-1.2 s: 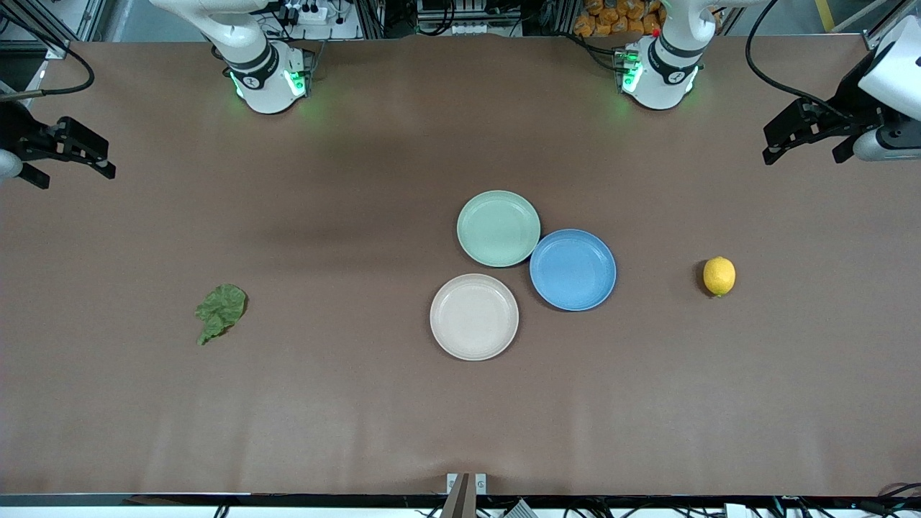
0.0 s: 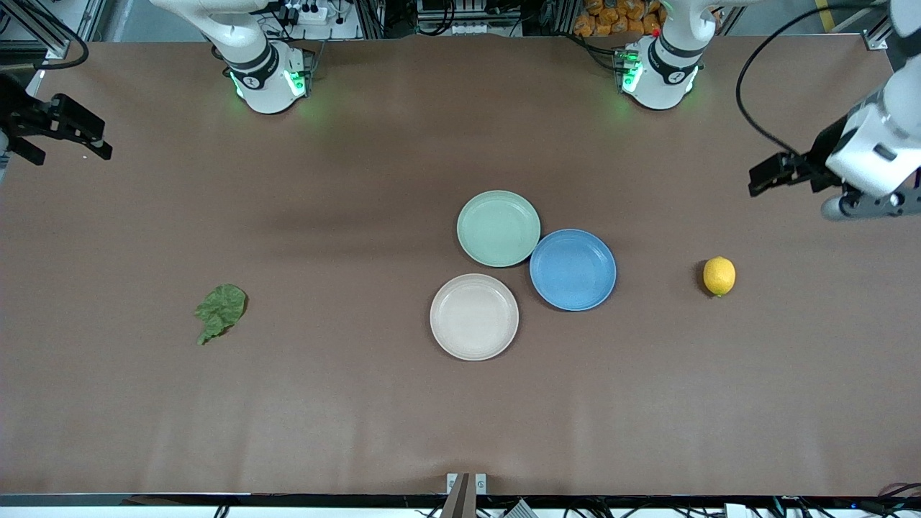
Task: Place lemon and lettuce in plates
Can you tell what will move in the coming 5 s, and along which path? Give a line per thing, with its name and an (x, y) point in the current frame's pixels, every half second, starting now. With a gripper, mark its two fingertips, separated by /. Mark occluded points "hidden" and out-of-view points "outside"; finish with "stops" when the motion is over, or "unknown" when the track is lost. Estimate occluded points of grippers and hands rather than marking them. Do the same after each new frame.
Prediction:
yellow lemon: (718, 276) (718, 276) (718, 276) (718, 276) (718, 276) (718, 276) (718, 276) (718, 281) (704, 298) (678, 317) (619, 319)
green lettuce leaf: (220, 311) (220, 311) (220, 311) (220, 311) (220, 311) (220, 311) (220, 311) (221, 312) (230, 292) (252, 263) (351, 232)
robot's left gripper: (752, 193)/(808, 189) (734, 233)/(783, 229) (728, 248)/(774, 246) (717, 262)/(761, 261) (722, 270)/(765, 272) (706, 273)/(746, 275) (698, 271)/(737, 273) (701, 276)/(728, 278) (701, 297)/(730, 298) (662, 315)/(689, 313) (600, 318)/(626, 311)
robot's right gripper: (47, 160)/(109, 155) (38, 157)/(101, 152) (35, 159)/(99, 154) (33, 161)/(96, 157) (105, 225)/(156, 222) (165, 297)/(206, 296) (191, 318)/(227, 318) (206, 325)/(233, 325) (216, 322)/(217, 322) (241, 280)/(243, 280) (341, 248)/(343, 249)

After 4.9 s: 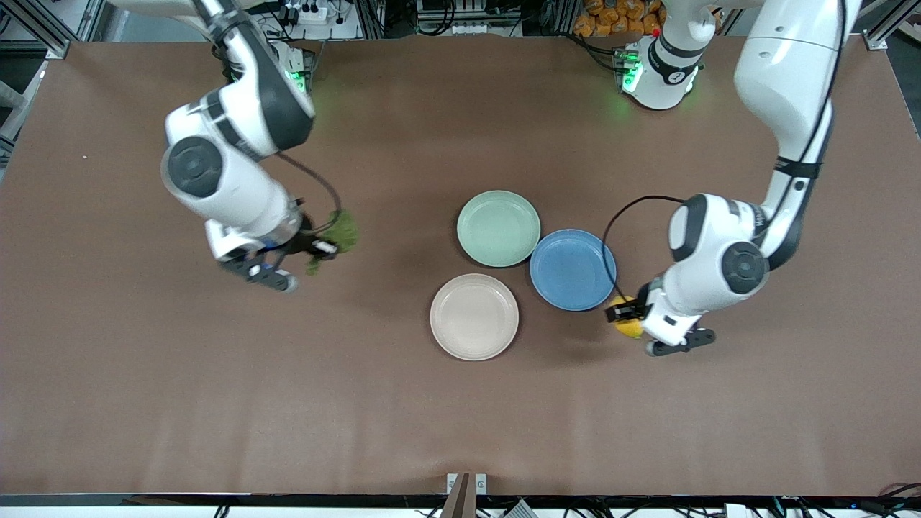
yellow lemon: (627, 318) (572, 324) (543, 324) (514, 324) (502, 325) stops
green lettuce leaf: (332, 237) (444, 203) (465, 214) (485, 224) (495, 229) stops
robot's left gripper: (610, 318)/(636, 312) (552, 326)/(577, 318) (509, 322)/(534, 314) (485, 315)/(511, 306) (486, 321)/(521, 309) (546, 345)/(580, 329) (626, 341)/(656, 318) (646, 288)/(675, 264) (666, 260)/(698, 240) (705, 247)/(752, 241) (741, 209)/(797, 207)
robot's right gripper: (323, 254)/(325, 255) (437, 215)/(439, 216) (493, 197)/(496, 199) (489, 187)/(512, 200) (443, 173)/(480, 193) (351, 153)/(398, 172) (201, 157)/(255, 167) (104, 182)/(159, 183) (85, 184)/(142, 184) (75, 181)/(133, 183) (50, 170)/(111, 171)

